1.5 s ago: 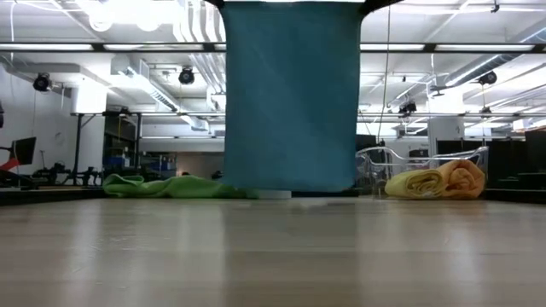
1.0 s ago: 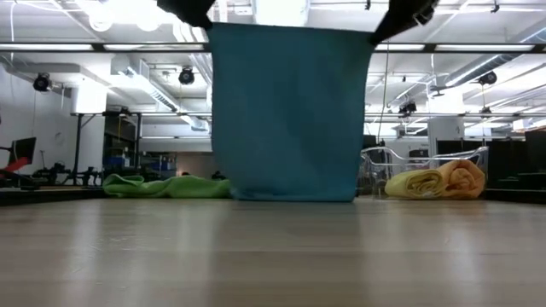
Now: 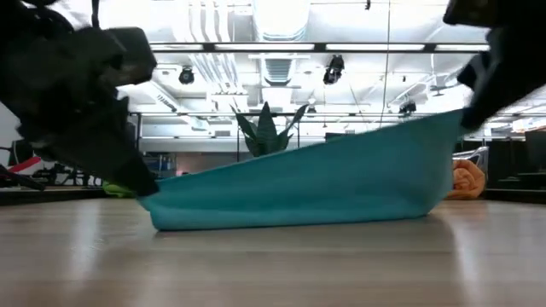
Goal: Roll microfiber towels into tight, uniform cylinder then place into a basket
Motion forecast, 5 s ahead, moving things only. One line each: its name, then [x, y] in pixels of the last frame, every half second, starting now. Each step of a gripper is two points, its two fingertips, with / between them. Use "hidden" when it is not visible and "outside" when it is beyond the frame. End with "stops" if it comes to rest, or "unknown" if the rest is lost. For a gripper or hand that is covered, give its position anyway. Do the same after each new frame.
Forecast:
teal microfiber towel: [303, 193] [309, 189] [316, 185] [312, 187] [303, 190] [297, 194] [296, 197] [295, 200] [290, 202] [288, 202] [284, 203]
robot's left gripper: [152, 189]/[152, 189] [121, 104]/[121, 104] [120, 81]/[120, 81] [181, 126]/[181, 126] [180, 154]/[180, 154] [192, 161]/[192, 161] [196, 184]/[196, 184] [199, 181]/[199, 181] [198, 185]/[198, 185] [209, 186]/[209, 186] [213, 179]/[213, 179]
robot's right gripper: [462, 125]/[462, 125] outside outside [440, 153]/[440, 153] [407, 162]/[407, 162] [400, 175]/[400, 174] [398, 181]/[398, 181] [392, 189]/[392, 189] [387, 189]/[389, 187] [382, 180]/[389, 172] [382, 177]/[388, 170]

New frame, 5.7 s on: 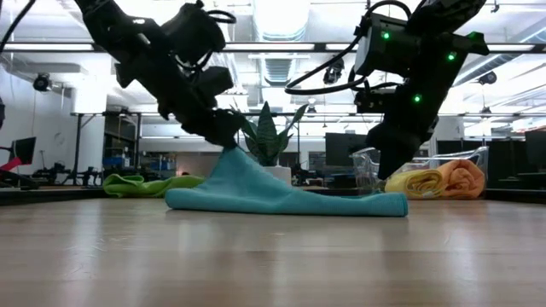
teal microfiber towel: [280, 197] [284, 201] stops
robot's left gripper: [224, 141]/[235, 147] [219, 168]/[229, 174] [223, 143]/[234, 146] [217, 170]/[218, 170] [219, 214]/[219, 214] [207, 221]/[207, 221] [199, 227]/[199, 227] [218, 181]/[218, 181] [245, 160]/[245, 160] [263, 207]/[263, 207] [260, 210]/[260, 210]
robot's right gripper: [382, 177]/[388, 170] [381, 177]/[388, 170] [383, 178]/[388, 170] [387, 170]/[387, 170] [373, 189]/[373, 189] [374, 205]/[374, 205] [373, 185]/[373, 185] [315, 165]/[315, 165] [282, 188]/[282, 188] [286, 202]/[286, 202] [288, 189]/[288, 189]

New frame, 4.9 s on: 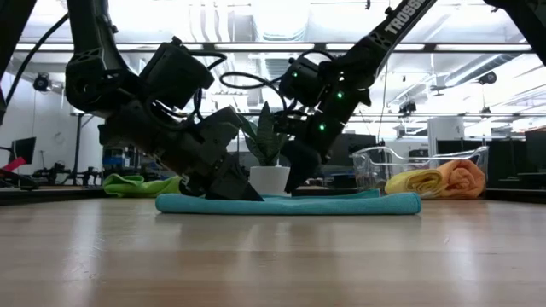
teal microfiber towel: [288, 203] [285, 203] [285, 203] [284, 204] [275, 203] [273, 203] [275, 203] [278, 204] [265, 203] stops
robot's left gripper: [260, 209]/[260, 209] [253, 171]/[253, 171] [237, 180]/[237, 180] [235, 197]/[235, 197] [234, 186]/[234, 186] [230, 166]/[230, 166] [218, 211]/[218, 211] [209, 216]/[209, 216] [209, 183]/[209, 183] [205, 190]/[205, 190] [200, 203]/[200, 203]
robot's right gripper: [287, 190]/[287, 190] [302, 140]/[302, 140] [331, 117]/[331, 117] [328, 115]/[328, 115] [329, 117]/[329, 117] [340, 180]/[340, 180] [330, 198]/[330, 198] [338, 202]/[338, 202] [337, 173]/[337, 173] [352, 208]/[352, 208] [357, 210]/[357, 210]

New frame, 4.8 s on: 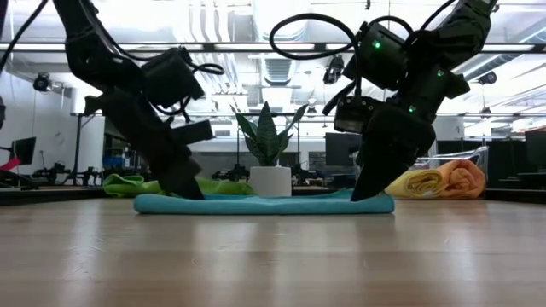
robot's left gripper: [201, 203]/[201, 203] [202, 198]/[202, 198] [207, 167]/[207, 167] [166, 164]/[166, 164] [136, 191]/[118, 198] [149, 179]/[131, 187] [148, 198]/[126, 207] [154, 205]/[134, 215] [144, 213]/[143, 213] stops
robot's right gripper: [353, 208]/[353, 208] [355, 208]/[355, 208] [335, 175]/[335, 175] [368, 133]/[368, 134] [432, 167]/[415, 168] [424, 165]/[403, 163] [434, 173]/[413, 171] [430, 173]/[409, 170] [417, 189]/[398, 184] [390, 205]/[371, 197] [392, 217]/[380, 211]

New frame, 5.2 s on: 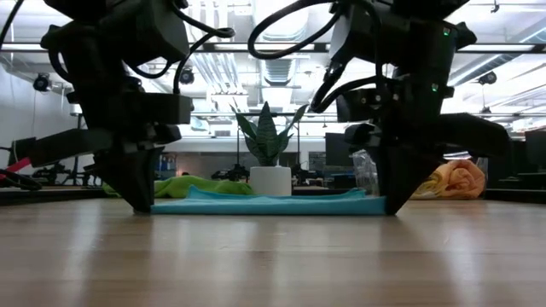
teal microfiber towel: [270, 204] [265, 202] [266, 186] [275, 190] [276, 194] [278, 194] [280, 196] stops
robot's left gripper: [142, 214]/[142, 214] [101, 217]/[101, 217] [136, 163]/[136, 163] [167, 173]/[167, 173] [176, 180]/[176, 180] [179, 178]/[179, 178] [181, 177]/[181, 178] [182, 144]/[185, 153] [216, 157]/[221, 156] [256, 187]/[256, 187] [277, 185]/[277, 185]
robot's right gripper: [390, 212]/[387, 211] [414, 216]/[414, 216] [405, 147]/[405, 147] [387, 168]/[387, 168] [382, 172]/[382, 172] [374, 171]/[374, 171] [374, 173]/[374, 172] [365, 153]/[366, 149] [380, 148]/[381, 149] [388, 164]/[393, 169] [376, 184]/[392, 194]

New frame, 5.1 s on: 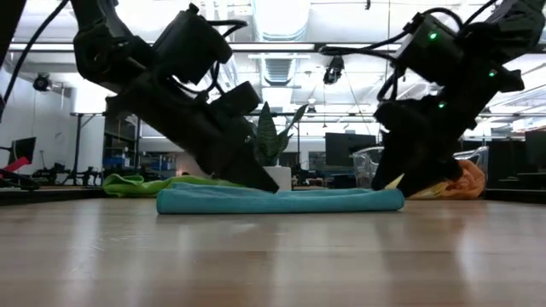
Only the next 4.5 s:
teal microfiber towel: [280, 200] [282, 201] [292, 201] [305, 200] [308, 200] [309, 200] [308, 200] [305, 200] [306, 201] [316, 200]
robot's left gripper: [278, 188]/[278, 188] [269, 206]/[269, 206] [281, 213]/[281, 213] [299, 206]/[299, 206] [310, 182]/[310, 182] [319, 171]/[319, 171] [364, 196]/[364, 196] [357, 207]/[357, 207] [354, 208]/[354, 208] [361, 187]/[361, 187]
robot's right gripper: [375, 189]/[393, 199] [356, 197]/[377, 208] [374, 206]/[382, 208] [386, 193]/[386, 193] [389, 188]/[389, 188] [387, 188]/[398, 192] [411, 186]/[424, 196] [379, 189]/[394, 207] [397, 200]/[404, 205] [403, 193]/[403, 193]

